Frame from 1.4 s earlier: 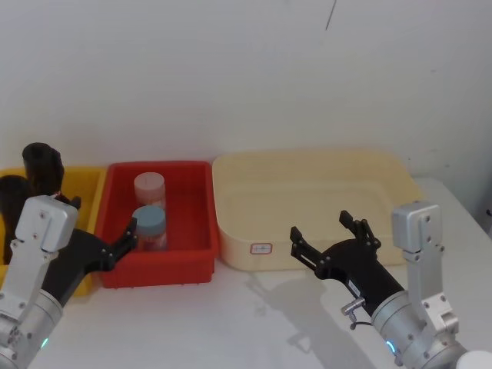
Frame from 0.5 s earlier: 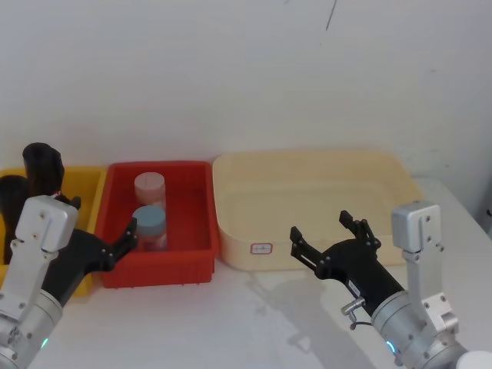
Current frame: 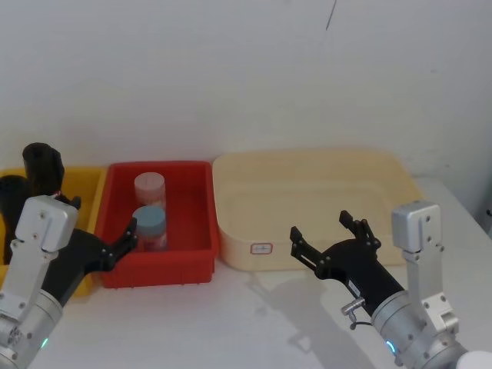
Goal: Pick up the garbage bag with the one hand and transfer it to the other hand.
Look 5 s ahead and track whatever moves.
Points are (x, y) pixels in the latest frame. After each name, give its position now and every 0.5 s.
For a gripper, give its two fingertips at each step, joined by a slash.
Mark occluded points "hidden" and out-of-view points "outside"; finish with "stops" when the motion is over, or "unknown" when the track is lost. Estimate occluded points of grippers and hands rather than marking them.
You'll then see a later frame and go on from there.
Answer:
black garbage bag roll: (21, 223) (21, 223) (21, 223) (21, 223) (21, 223) (21, 223) (21, 223) (21, 222) (21, 221) (32, 182) (60, 129)
robot's left gripper: (84, 197)/(137, 220) (84, 205)/(137, 226) (46, 225)/(100, 240) (13, 217)/(69, 229) outside/(49, 225) outside/(45, 219) outside/(49, 206) (2, 186)/(46, 197) (11, 185)/(40, 193) (25, 149)/(49, 157) (58, 77)/(79, 85)

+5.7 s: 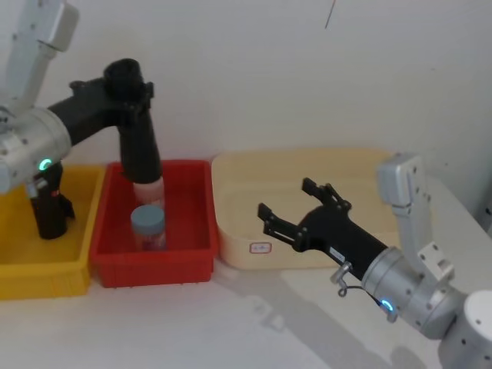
black garbage bag roll: (134, 121) (166, 136) (187, 147) (190, 152) (189, 154) (191, 155) (196, 157) (204, 158) (208, 159) (210, 159) (216, 156)
robot's left gripper: (140, 78)/(158, 86) (183, 97)/(200, 104) (200, 104)/(217, 113) (200, 108)/(216, 118) (203, 112)/(219, 121) (209, 114)/(226, 124) (212, 114)/(229, 124) (221, 111)/(238, 121) (227, 111)/(244, 120) stops
robot's right gripper: (259, 203)/(301, 177) (222, 197)/(262, 164) (205, 208)/(243, 173) (204, 210)/(240, 177) (197, 201)/(234, 170) (191, 200)/(229, 171) (184, 202)/(222, 174) (172, 198)/(210, 176) (168, 185)/(208, 169) (171, 181)/(205, 168) (177, 177)/(200, 169)

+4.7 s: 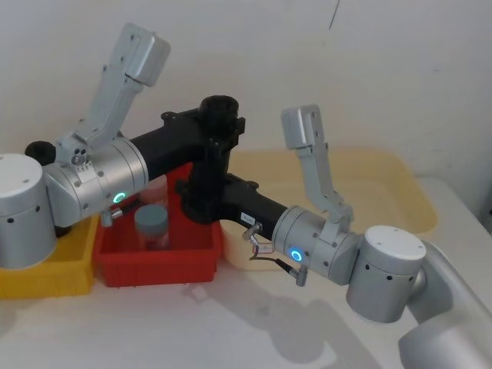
black garbage bag roll: (210, 159) (221, 155) (231, 150) (248, 146) (270, 145) (279, 179) (284, 203) stops
robot's left gripper: (227, 111)/(244, 121) (226, 110)/(245, 122) (212, 105)/(251, 127) (179, 106)/(224, 127) (139, 113)/(185, 133) (95, 120)/(146, 139) (58, 126)/(112, 143) (42, 128)/(98, 144) (37, 128)/(94, 145) stops
robot's right gripper: (174, 179)/(202, 169) (177, 178)/(200, 170) (191, 172)/(214, 165) (223, 161)/(246, 154) (249, 161)/(272, 153) (256, 165)/(282, 155) (251, 171)/(291, 153) (251, 166)/(293, 148) (246, 135)/(289, 113) (211, 131)/(252, 101) (155, 177)/(190, 137)

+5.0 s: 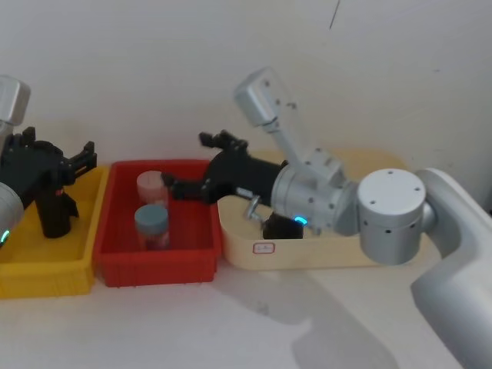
small jar with blue lid: (151, 230) (151, 230) (151, 230) (151, 230) (151, 230) (151, 229) (153, 227) (157, 218) (178, 178) (200, 138) (223, 127)
robot's right gripper: (155, 177)/(190, 137) (126, 202)/(159, 162) (115, 211)/(148, 173) (109, 222)/(143, 186) (121, 216)/(156, 185) (132, 220)/(167, 192) (136, 224)/(171, 198) (132, 224)/(160, 203) (131, 209)/(155, 193) (156, 146)/(183, 133) (216, 83)/(245, 72)

